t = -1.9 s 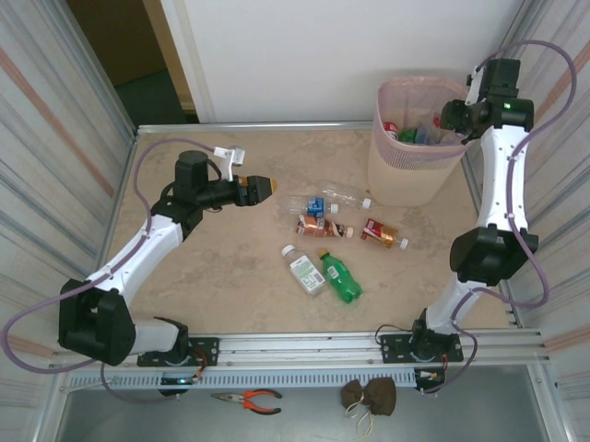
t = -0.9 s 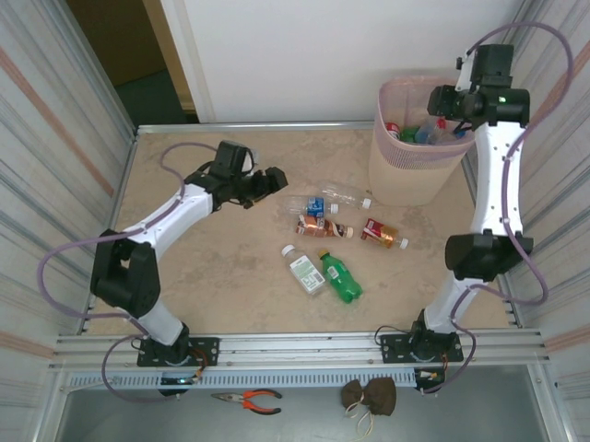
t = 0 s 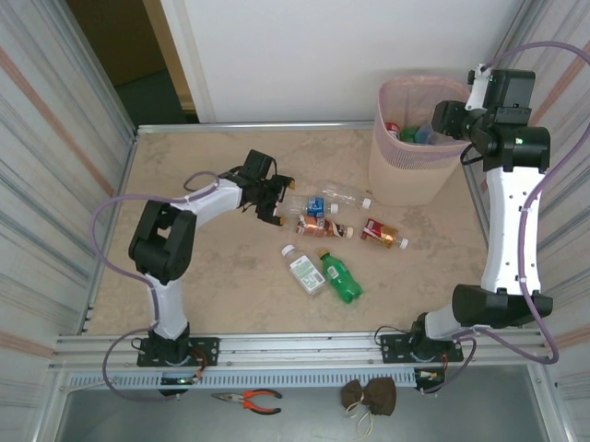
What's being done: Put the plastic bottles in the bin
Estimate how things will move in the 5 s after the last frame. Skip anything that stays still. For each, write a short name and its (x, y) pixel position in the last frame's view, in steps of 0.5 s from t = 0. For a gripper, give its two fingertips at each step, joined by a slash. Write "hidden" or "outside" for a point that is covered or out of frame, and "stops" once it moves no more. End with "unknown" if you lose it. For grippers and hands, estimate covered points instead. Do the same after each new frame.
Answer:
clear bottle with blue label: (308, 205) (308, 205) (308, 206) (308, 203) (306, 186) (303, 163) (304, 164) (305, 179) (306, 184) (307, 188) (352, 147)
robot's left gripper: (286, 217)/(294, 191) (292, 221)/(297, 198) (294, 218)/(297, 199) (292, 215)/(295, 199) (288, 195)/(294, 178) (283, 151)/(292, 145) (289, 146)/(294, 156) (299, 162)/(298, 179) (302, 169)/(300, 186) (295, 161)/(295, 189) (274, 150)/(281, 179)
robot's right gripper: (442, 114)/(466, 117) (444, 114)/(468, 118) (444, 117)/(467, 120) (446, 115)/(470, 119) (438, 118)/(461, 120) (391, 133)/(409, 130) (347, 164)/(358, 147) (307, 196)/(314, 167) (300, 197)/(304, 177) (301, 196)/(305, 178) (341, 149)/(351, 138)

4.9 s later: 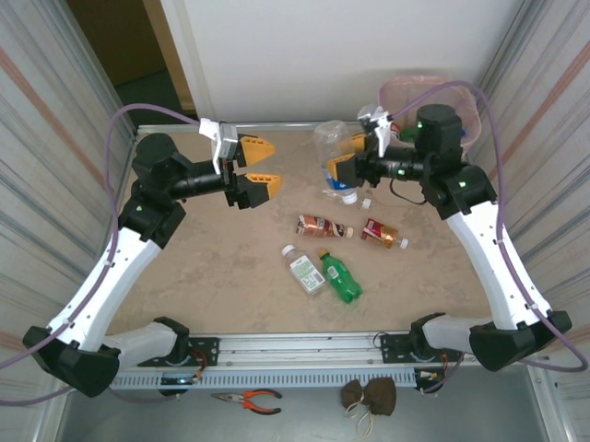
clear bottle with blue label: (336, 159) (412, 99) (421, 101) (418, 107) (409, 114) (405, 113) (405, 113) (410, 120) stops
robot's left gripper: (274, 151)/(281, 180) (276, 150)/(283, 177) (277, 155)/(284, 180) (275, 156)/(283, 180) (274, 158)/(282, 182) (274, 157)/(282, 180) (275, 156)/(284, 179) (277, 156)/(285, 178) (272, 161)/(285, 174) (279, 204)/(298, 201) (272, 241)/(288, 232)
robot's right gripper: (329, 162)/(337, 149) (407, 89)/(419, 96) (436, 89)/(438, 107) (421, 101)/(419, 120) (426, 102)/(423, 130) (440, 80)/(439, 108) (425, 81)/(424, 98) (426, 102)/(424, 117) (438, 82)/(441, 99) (446, 97)/(455, 114) (447, 116)/(457, 132)

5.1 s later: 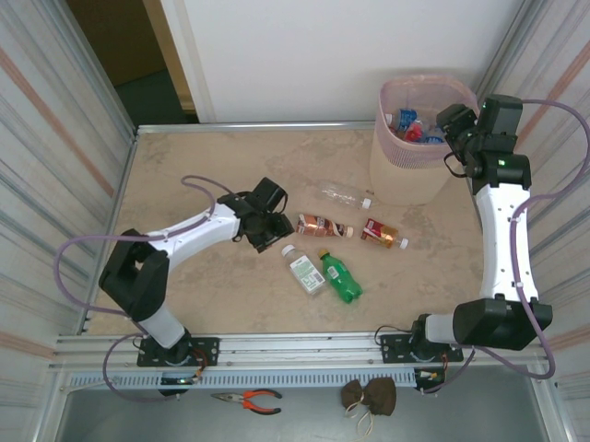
square bottle with white label: (304, 271) (305, 271) (305, 271) (301, 261) (292, 235) (287, 213) (299, 208) (301, 216) (301, 215) (301, 216) (318, 191)
robot's left gripper: (272, 244)/(288, 234) (279, 257)/(293, 247) (282, 259)/(295, 248) (282, 257)/(291, 249) (268, 219)/(278, 214) (279, 177)/(287, 182) (291, 174)/(291, 188) (293, 185)/(289, 203) (293, 184)/(289, 202) (294, 176)/(290, 203) (278, 170)/(279, 209)
robot's right gripper: (447, 116)/(457, 133) (449, 119)/(458, 136) (449, 121)/(458, 137) (453, 120)/(462, 136) (430, 118)/(440, 130) (365, 148)/(378, 135) (331, 209)/(334, 172) (306, 229)/(305, 189) (303, 230)/(301, 198) (302, 229)/(301, 202) (313, 209)/(316, 185)

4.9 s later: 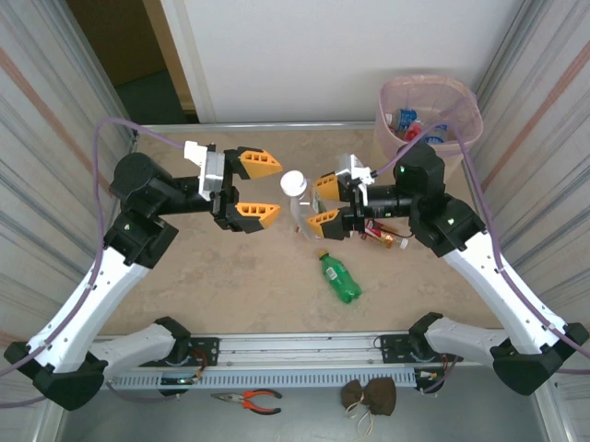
square bottle with white label: (306, 206) (363, 132) (413, 92) (408, 103) (404, 114) (399, 125) (399, 127) (399, 127) hidden hidden hidden
robot's left gripper: (280, 170)/(280, 208) (278, 168)/(282, 203) (274, 161)/(284, 190) (273, 162)/(284, 187) (273, 163)/(284, 187) (272, 163)/(284, 187) (272, 163)/(284, 187) (271, 164)/(283, 187) (265, 164)/(279, 184) (255, 169)/(270, 185) (252, 168)/(267, 184)
robot's right gripper: (308, 219)/(310, 194) (357, 142)/(372, 129) (406, 93)/(425, 93) (401, 106)/(419, 107) (386, 123)/(402, 125) (387, 123)/(409, 125) (391, 111)/(413, 113) (383, 116)/(401, 116) (348, 172)/(367, 167) (317, 238)/(336, 229) (313, 255)/(330, 245)

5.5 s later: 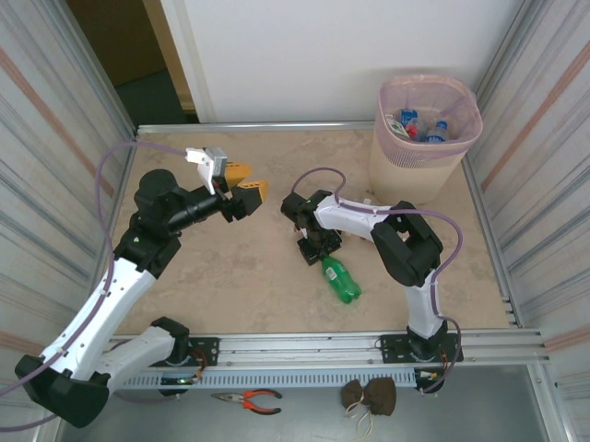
green bottle: (339, 277) (340, 277) (343, 251) (369, 205) (400, 154) (431, 104) (423, 98) (420, 100) (424, 102) stops
robot's left gripper: (251, 170)/(266, 185) (248, 170)/(263, 185) (248, 170)/(263, 185) (249, 167)/(264, 181) (252, 167)/(268, 179) (261, 157)/(277, 167) (266, 154)/(280, 163) (261, 150)/(276, 161) (260, 151)/(274, 161) (258, 156)/(273, 166) (262, 168)/(275, 174)
robot's right gripper: (315, 260)/(328, 252) (317, 259)/(325, 253) (317, 228)/(326, 224) (376, 156)/(386, 157) (456, 81)/(462, 88) (473, 70)/(477, 79) (451, 77)/(454, 86) (447, 79)/(455, 95) (456, 60)/(467, 74) (415, 60)/(427, 69) (363, 98)/(379, 99)

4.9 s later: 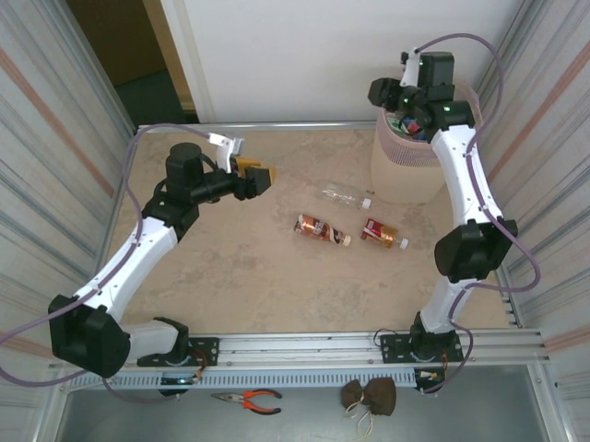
clear unlabelled bottle: (343, 194) (343, 194) (343, 194) (343, 195) (343, 196) (342, 190) (346, 154) (381, 109) (413, 94) (409, 116) (404, 122)
robot's left gripper: (261, 165)/(275, 173) (260, 175)/(273, 178) (249, 179)/(263, 180) stops
robot's right gripper: (373, 90)/(388, 93) (328, 147)/(344, 133) (320, 187)/(332, 170) (318, 199)/(330, 181) (320, 201)/(329, 188) (319, 193)/(327, 181) (318, 148)/(329, 136) (368, 75)/(382, 69) (416, 54)/(429, 60) (398, 97)/(412, 102) (389, 108)/(407, 113)

